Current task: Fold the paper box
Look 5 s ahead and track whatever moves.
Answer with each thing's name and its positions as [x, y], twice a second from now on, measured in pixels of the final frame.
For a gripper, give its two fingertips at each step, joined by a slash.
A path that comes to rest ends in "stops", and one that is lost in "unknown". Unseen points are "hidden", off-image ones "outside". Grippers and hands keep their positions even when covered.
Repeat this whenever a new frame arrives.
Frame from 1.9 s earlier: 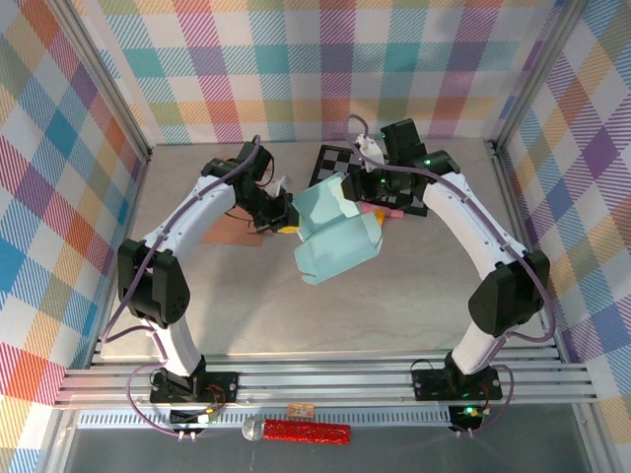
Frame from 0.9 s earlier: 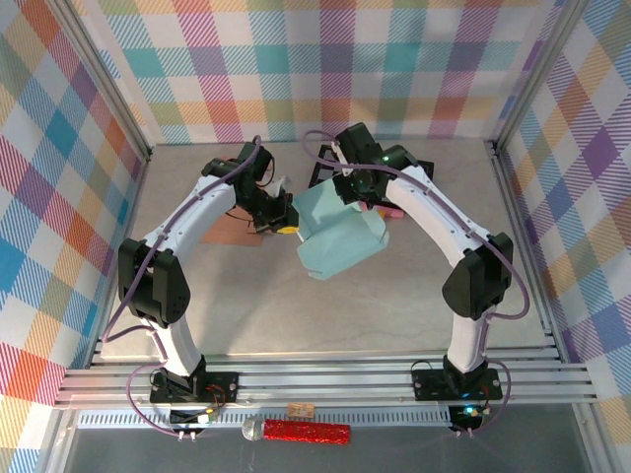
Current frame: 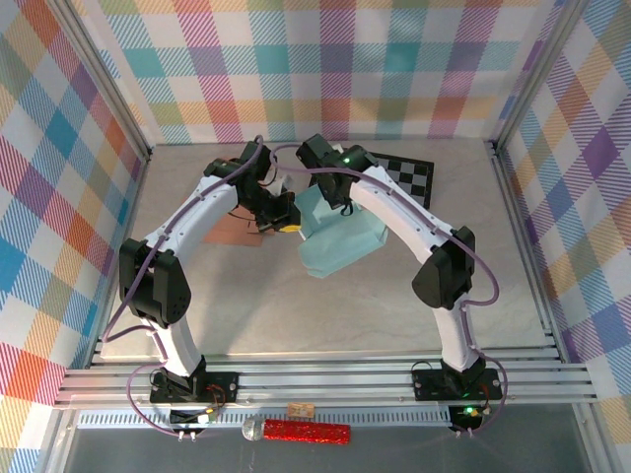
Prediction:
light blue paper box: [338, 227] [339, 229] [333, 255] [328, 269] [326, 269] [327, 268] [328, 268] [326, 269] stops
robot's left gripper: [300, 228]/[300, 228] [300, 227]/[301, 227] [298, 233]/[299, 233] [294, 268]/[296, 268] [297, 265]/[300, 264] [300, 263]/[300, 263] [299, 267]/[303, 266] [299, 273]/[300, 273] [289, 273]/[302, 270] [295, 269]/[296, 269] [282, 261]/[301, 257]
robot's right gripper: [351, 188]/[353, 187] [358, 202]/[360, 201] [355, 211]/[357, 210] [353, 254]/[354, 254] [354, 256]/[356, 255] [355, 256]/[357, 256] [356, 258]/[358, 258] [354, 261]/[355, 260] stops

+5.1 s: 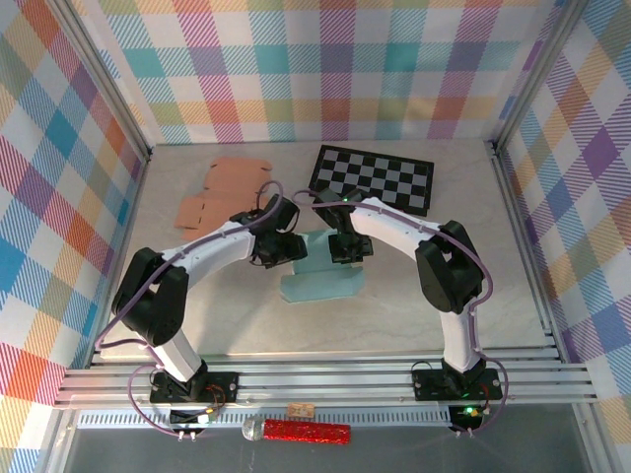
light blue paper box: [322, 265] [321, 265] [320, 266] [318, 268] [318, 268] [321, 265] [324, 261] [328, 259] [330, 259] [329, 260] [338, 263]
robot's left gripper: [281, 260]/[299, 254] [283, 253]/[296, 250] [291, 252]/[291, 252] [289, 254]/[289, 254] [286, 256]/[291, 255] [281, 256]/[293, 255] [261, 209]/[277, 203] [260, 275]/[268, 269] [289, 271]/[296, 264] [293, 262]/[299, 256] [296, 254]/[302, 248]
robot's right gripper: [351, 261]/[352, 261] [349, 263]/[351, 263] [348, 264]/[350, 264] [347, 265]/[349, 265] [346, 269]/[348, 269] [345, 271]/[347, 270] [353, 283]/[355, 284] [345, 293]/[346, 295] [334, 286]/[340, 297] [334, 261]/[349, 284] [300, 236]/[318, 240]

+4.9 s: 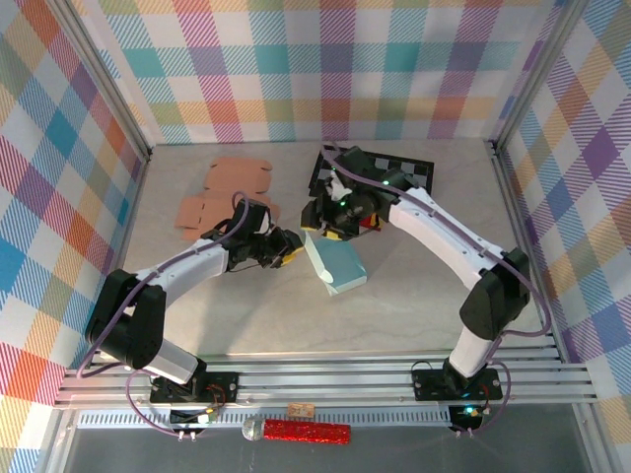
light blue paper box: [334, 261] [352, 269] [367, 276] [367, 276] [367, 276] [367, 275] [359, 274] [341, 270] [322, 266] [311, 262] [313, 257]
robot's left gripper: [295, 255]/[302, 248] [296, 255]/[303, 248] [300, 246]/[311, 239] [320, 250]/[332, 254] [326, 254]/[336, 260] [331, 253]/[337, 257] [333, 252]/[333, 252] [301, 245]/[301, 245] [288, 245]/[288, 245] [284, 238]/[284, 238] [284, 237]/[284, 237]
robot's right gripper: [305, 227]/[323, 234] [306, 249]/[324, 250] [341, 214]/[361, 217] [407, 228]/[427, 240] [409, 226]/[428, 240] [405, 228]/[424, 241] [403, 229]/[421, 241] [386, 236]/[402, 236] [355, 254]/[369, 250] [359, 257]/[373, 254] [347, 246]/[360, 244]

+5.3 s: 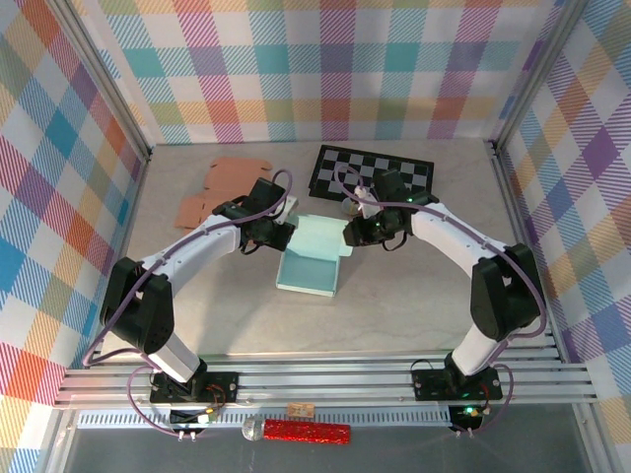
light blue paper box: [314, 255] [315, 245] [316, 237] [312, 242] [312, 249] [314, 256] [314, 258] stops
robot's left gripper: [284, 237]/[284, 237] [288, 231]/[288, 231] [290, 225]/[295, 225] [287, 231]/[293, 231] [288, 236]/[294, 236] [289, 240]/[294, 240] [290, 242]/[295, 242] [280, 240]/[291, 240] [270, 209]/[280, 200] [290, 223]/[298, 215] [290, 233]/[298, 226]
robot's right gripper: [345, 241]/[352, 240] [346, 235]/[347, 235] [343, 229]/[344, 229] [337, 230]/[337, 230] [330, 247]/[338, 245] [321, 256]/[349, 253] [349, 236]/[369, 253] [342, 239]/[354, 265] [340, 237]/[350, 263] stops

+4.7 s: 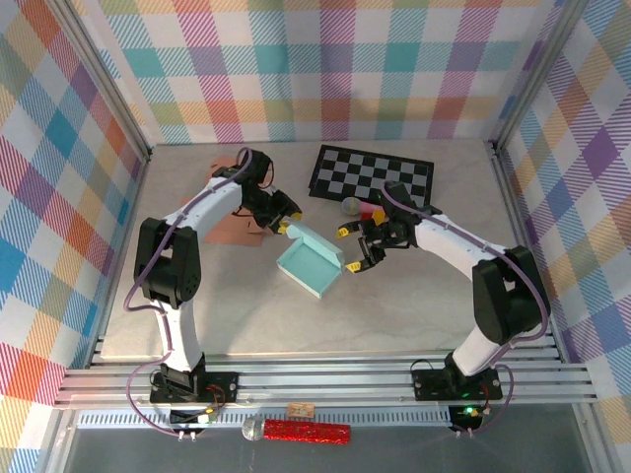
light blue paper box: [314, 259] [312, 262] [314, 264] [315, 264] [315, 264] [318, 265] [319, 262] [323, 259] [325, 257] [329, 260] [333, 260]
robot's left gripper: [291, 227]/[298, 219] [290, 236]/[297, 229] [291, 238]/[299, 230] [288, 230]/[297, 222] [291, 234]/[300, 226] [297, 236]/[304, 230] [298, 235]/[304, 228] [303, 232]/[308, 226] [304, 235]/[309, 229] [307, 239]/[310, 236] [308, 249]/[312, 245]
robot's right gripper: [339, 240]/[347, 264] [337, 240]/[345, 263] [341, 253]/[349, 275] [341, 254]/[350, 276] [339, 252]/[347, 273] [337, 251]/[343, 270] [337, 250]/[342, 265] [340, 245]/[346, 258] [341, 241]/[348, 253] [345, 245]/[353, 254] [349, 249]/[360, 258]

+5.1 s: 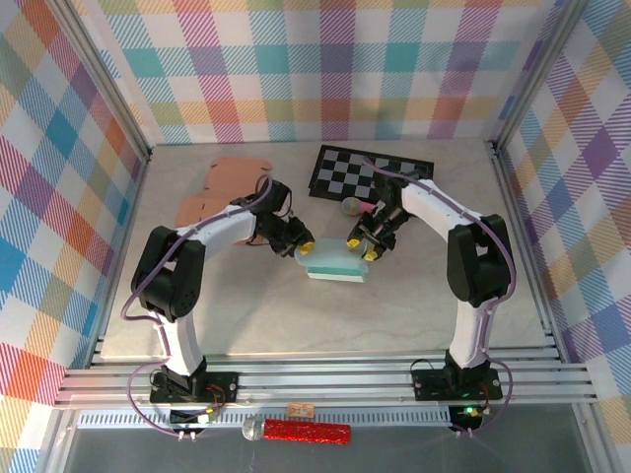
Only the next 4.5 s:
robot's left gripper: [309, 251]/[313, 247] [312, 256]/[316, 253] [311, 260]/[317, 256] [307, 262]/[316, 256] [311, 260]/[317, 256] [309, 264]/[316, 260] [312, 264]/[315, 262] [312, 264]/[314, 263] [309, 263]/[310, 263] [307, 264]/[308, 264]
robot's right gripper: [350, 249]/[362, 257] [356, 254]/[369, 260] [357, 256]/[375, 264] [359, 265]/[374, 271] [360, 267]/[372, 271] [358, 265]/[371, 271] [357, 258]/[377, 270] [358, 249]/[378, 260] [352, 244]/[371, 255] [343, 247]/[359, 258]

